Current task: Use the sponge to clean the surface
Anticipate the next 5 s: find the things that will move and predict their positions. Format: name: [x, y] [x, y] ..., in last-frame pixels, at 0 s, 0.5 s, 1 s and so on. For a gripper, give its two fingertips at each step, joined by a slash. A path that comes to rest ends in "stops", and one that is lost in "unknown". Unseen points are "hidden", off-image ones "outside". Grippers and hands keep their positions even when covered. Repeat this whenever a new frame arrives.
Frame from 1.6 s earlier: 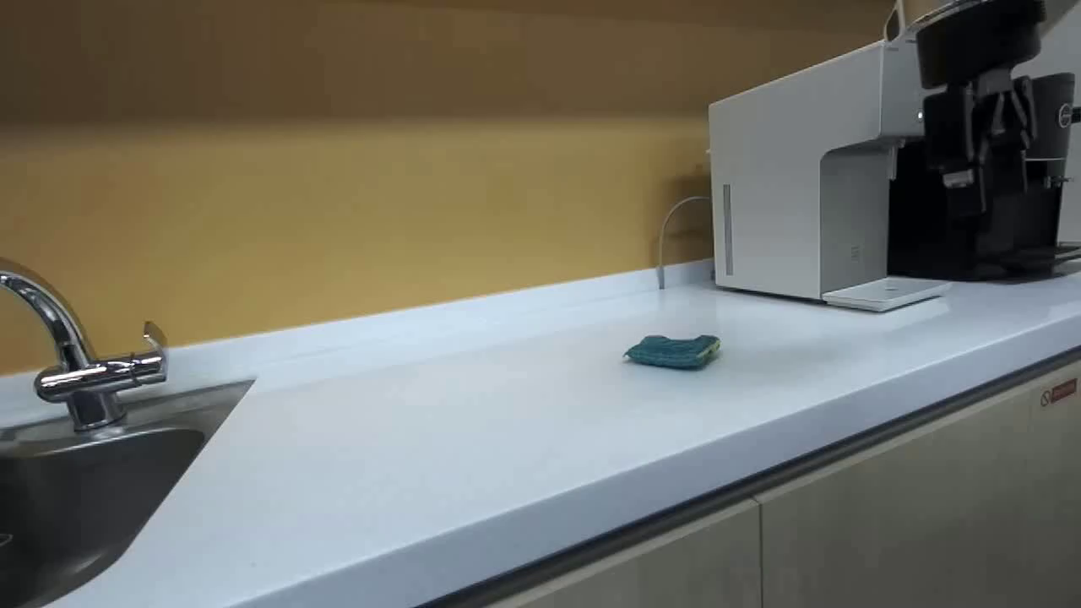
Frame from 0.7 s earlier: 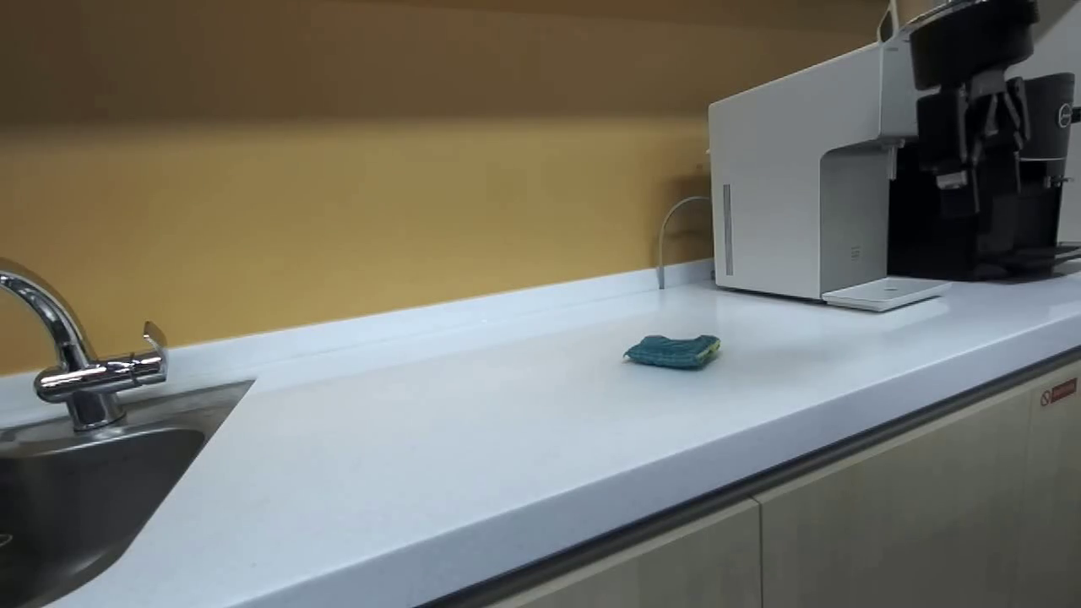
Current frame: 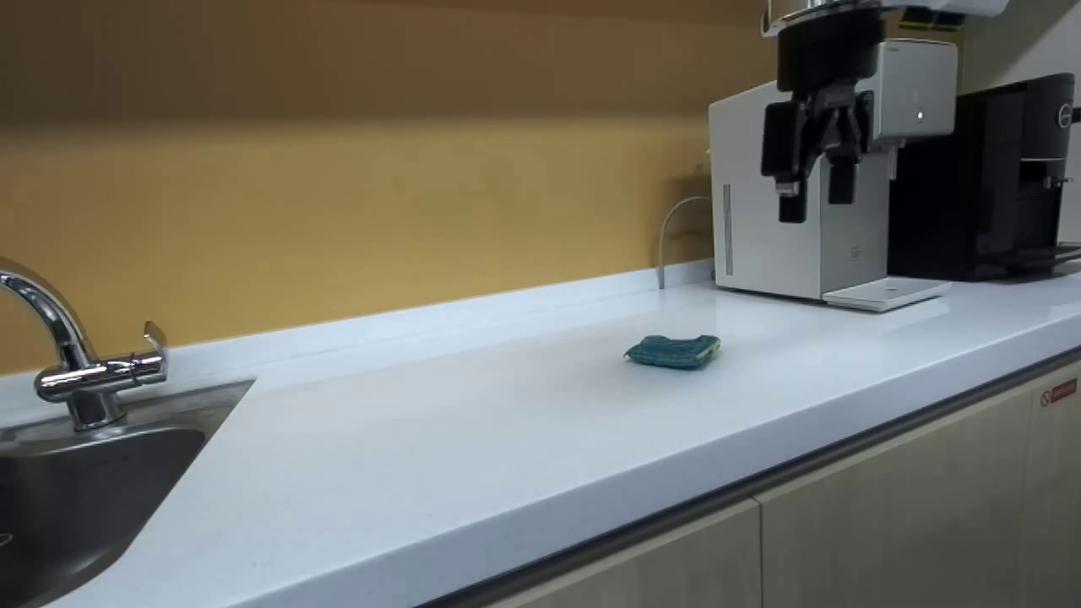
teal and yellow sponge: [672, 351] [672, 351] [672, 351] [672, 351] [672, 351] [673, 351] [678, 348] [688, 339] [711, 324] [641, 337] [635, 343]
gripper: [834, 202]/[791, 219] [781, 215]/[741, 232] [744, 231]/[707, 249] [685, 260]/[650, 280] [690, 293]/[656, 313] [697, 328]/[671, 346] [684, 340]/[675, 346] [691, 334]/[690, 335] [715, 322]/[713, 322] [637, 335]/[636, 336] [627, 344]/[626, 344]

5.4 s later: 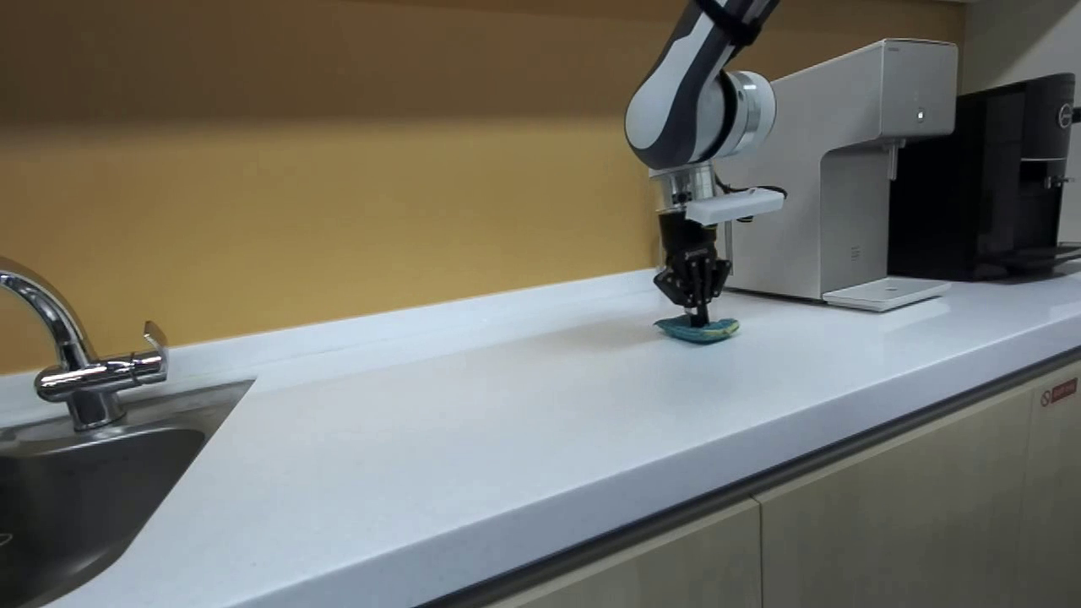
teal and yellow sponge: [698, 329] [727, 338] [723, 352] [674, 368] [671, 350] [732, 335] [785, 347] [809, 364] [770, 388] [712, 390] [649, 360]
gripper: [699, 329]/[698, 329] [749, 330]/[748, 330] [734, 354]/[733, 355] [669, 372]/[668, 373] [670, 349]/[669, 349] [734, 333]/[733, 333] [782, 343]/[781, 344] [815, 365]/[815, 366] [769, 390]/[769, 391] [709, 392]/[709, 393] [651, 362]/[650, 363]

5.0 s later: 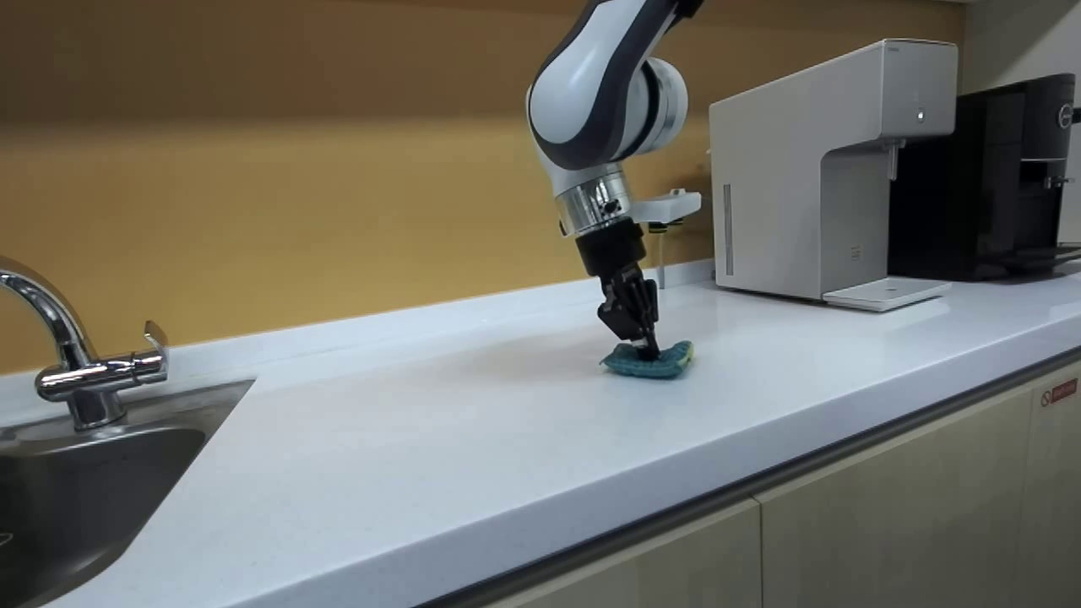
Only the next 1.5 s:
teal and yellow sponge: [649, 360] [665, 345] [679, 348] [674, 350]
gripper: [651, 362]/[650, 363] [668, 346]/[668, 346] [684, 345]/[679, 348] [675, 309]/[653, 320]

